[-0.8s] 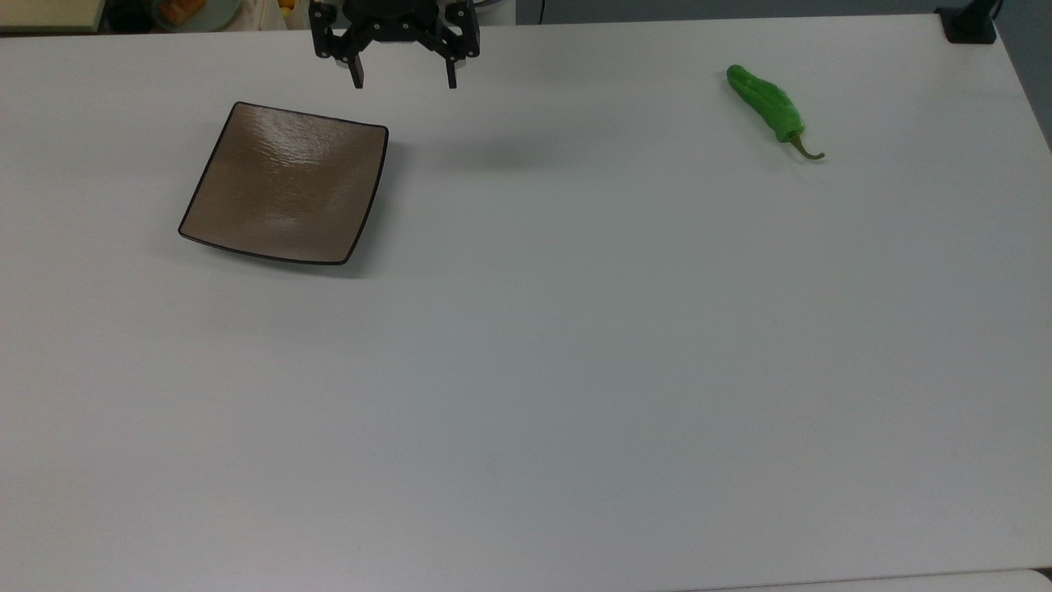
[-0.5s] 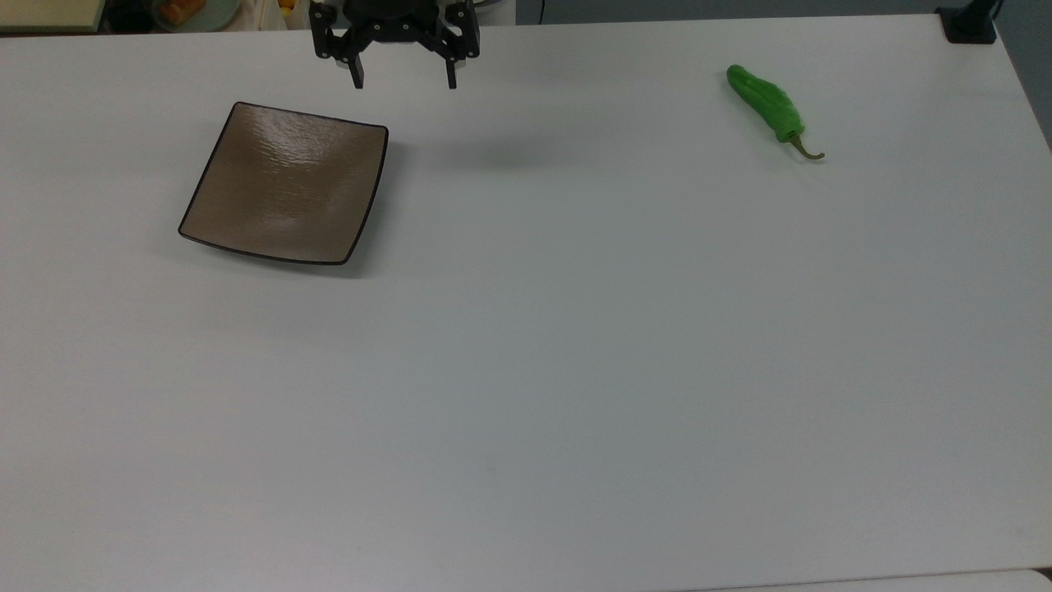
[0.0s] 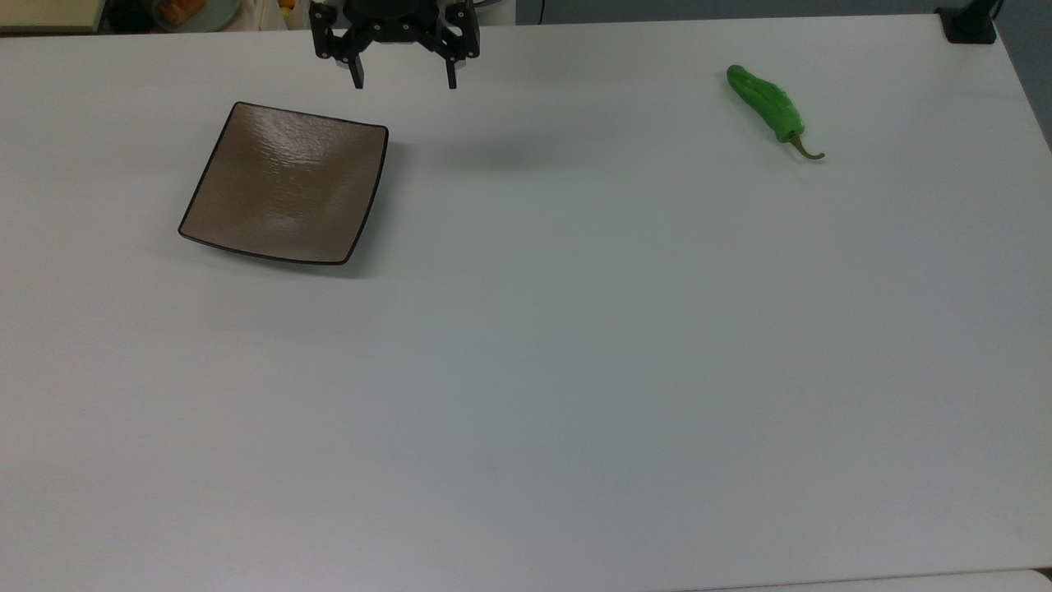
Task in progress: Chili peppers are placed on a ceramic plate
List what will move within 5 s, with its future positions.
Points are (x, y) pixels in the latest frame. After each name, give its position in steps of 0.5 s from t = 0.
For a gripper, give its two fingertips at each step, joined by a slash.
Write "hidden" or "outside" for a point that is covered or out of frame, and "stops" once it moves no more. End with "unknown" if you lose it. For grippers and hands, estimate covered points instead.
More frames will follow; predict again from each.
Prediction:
green chili pepper: (769, 107) (769, 107) (769, 107) (769, 107) (769, 107) (769, 107) (769, 107) (769, 107) (773, 104) (770, 113) (732, 122)
gripper: (364, 82)/(449, 81) (404, 95)/(488, 90) (531, 122)/(607, 111) (642, 95)/(711, 77) (707, 103)/(769, 78) (744, 101)/(805, 74) (767, 105)/(829, 81) (763, 110)/(821, 86) (771, 113)/(796, 102) (769, 121)/(792, 111) (728, 133)/(750, 124)

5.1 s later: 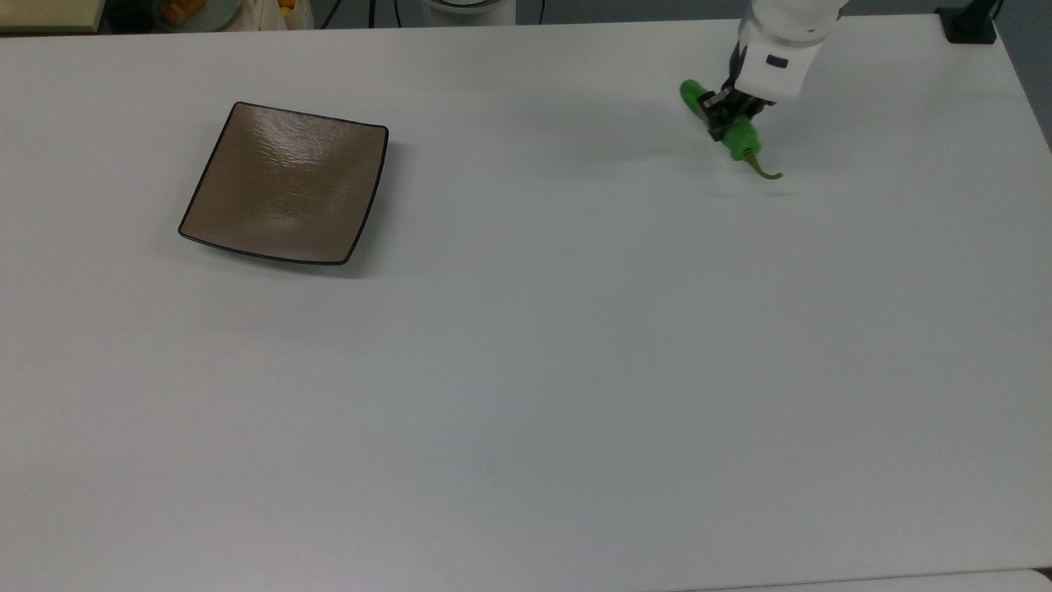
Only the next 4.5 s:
green chili pepper: (725, 123) (616, 149) (496, 167) (375, 169) (287, 155) (294, 169) stops
gripper: (716, 134)/(738, 124) (609, 160)/(631, 149) (487, 184)/(511, 175) (366, 183)/(394, 176) (260, 168)/(294, 160) (231, 175)/(306, 162) (269, 161)/(348, 159) (325, 79)/(410, 75) (404, 86)/(489, 83) (404, 89)/(488, 86)

